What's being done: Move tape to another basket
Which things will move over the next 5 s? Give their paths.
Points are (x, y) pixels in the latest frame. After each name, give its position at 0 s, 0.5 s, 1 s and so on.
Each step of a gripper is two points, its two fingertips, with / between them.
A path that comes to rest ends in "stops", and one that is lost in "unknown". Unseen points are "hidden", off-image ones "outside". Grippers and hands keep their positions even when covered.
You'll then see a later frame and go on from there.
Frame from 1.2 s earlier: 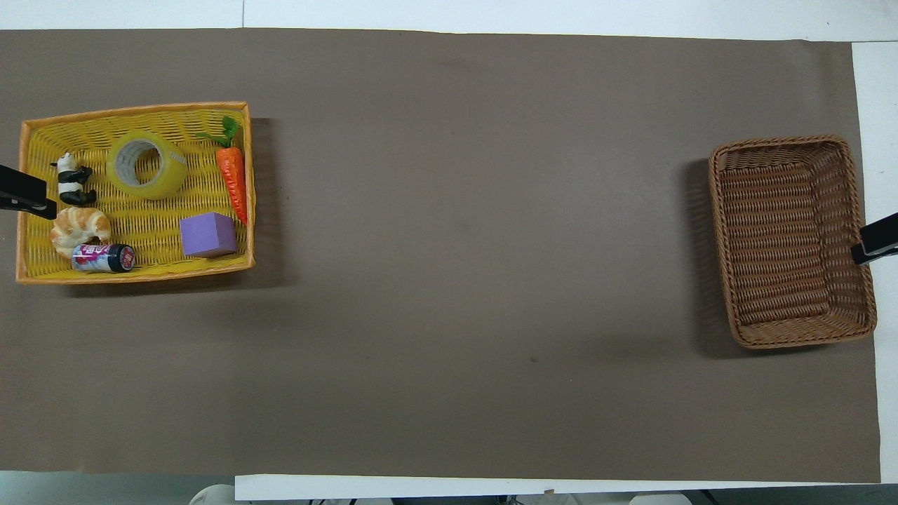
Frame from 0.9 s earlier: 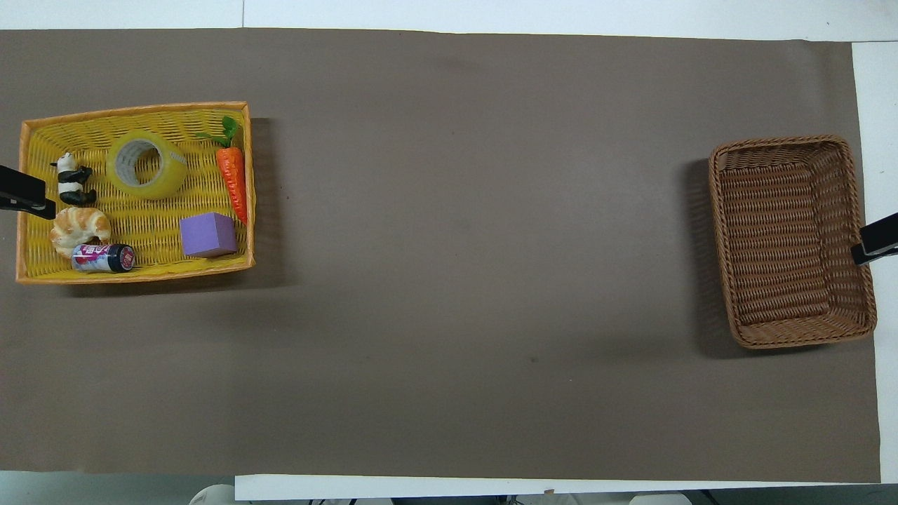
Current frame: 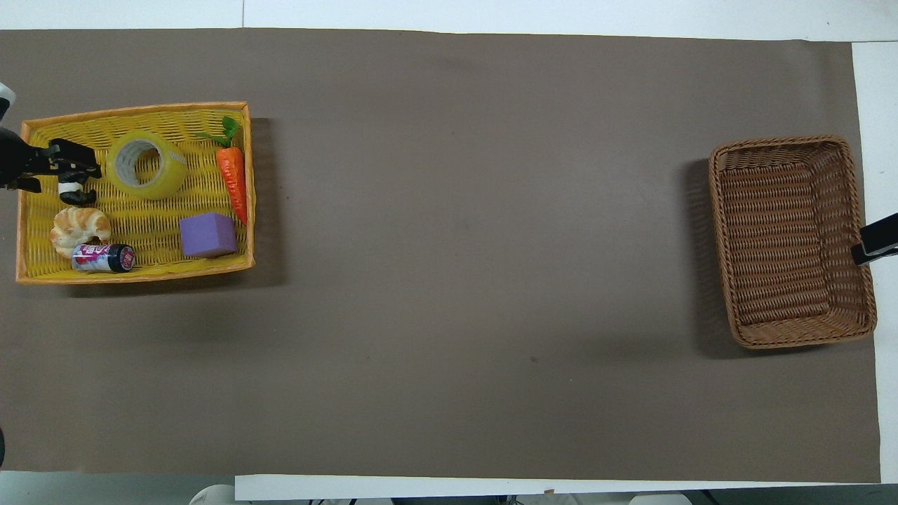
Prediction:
yellow tape roll: (147, 166) (147, 166) (147, 166) (144, 161) (170, 141) (311, 151) (412, 191) (397, 180) stops
robot's left gripper: (93, 170)/(37, 185) (116, 158)/(68, 171) (134, 168)/(92, 179) (126, 175)/(115, 178) (123, 145)/(112, 149) (321, 175)/(309, 180) (388, 201)/(375, 205) (378, 195)/(366, 200) stops
robot's right gripper: outside/(859, 256) outside/(859, 256) outside/(859, 256) outside/(859, 256) outside/(859, 256) outside/(859, 256) outside/(844, 252) (676, 187)/(645, 172) (489, 177)/(473, 141) (458, 185)/(439, 148) (440, 192)/(418, 157)

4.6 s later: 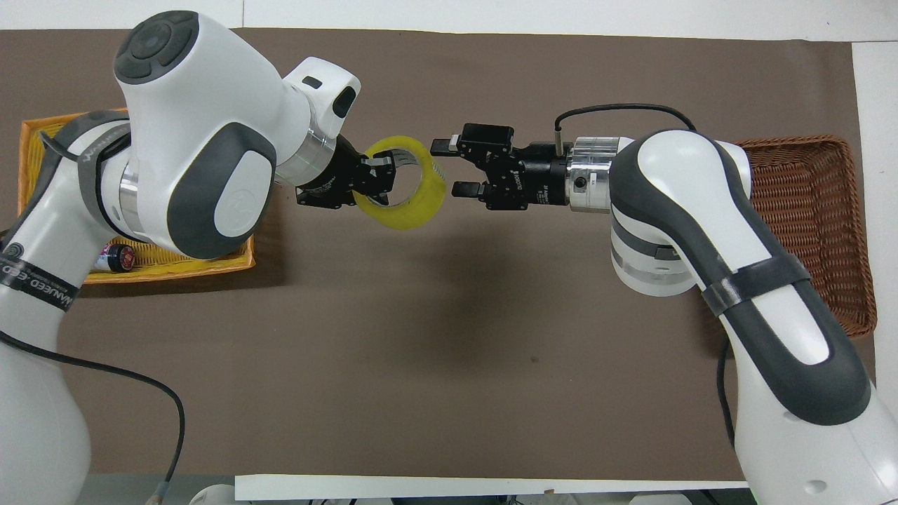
yellow tape roll: (401, 182) (401, 182) (401, 184) (400, 185) (432, 182) (593, 190) (775, 238) (791, 260) (783, 254) (786, 243) (786, 240)
robot's left gripper: (380, 197)/(368, 201) (380, 197)/(368, 201) (380, 197)/(367, 201) (380, 200)/(367, 204) (375, 184)/(329, 199) (115, 140)/(45, 168) outside outside outside outside outside
robot's right gripper: (452, 188)/(433, 151) (440, 192)/(418, 157) (432, 193)/(409, 165) (423, 187)/(408, 170) (436, 186)/(420, 169) (613, 176)/(604, 163) (811, 239)/(808, 236) (798, 253)/(795, 253) (797, 246)/(792, 247) (818, 231)/(803, 236) outside/(849, 203)

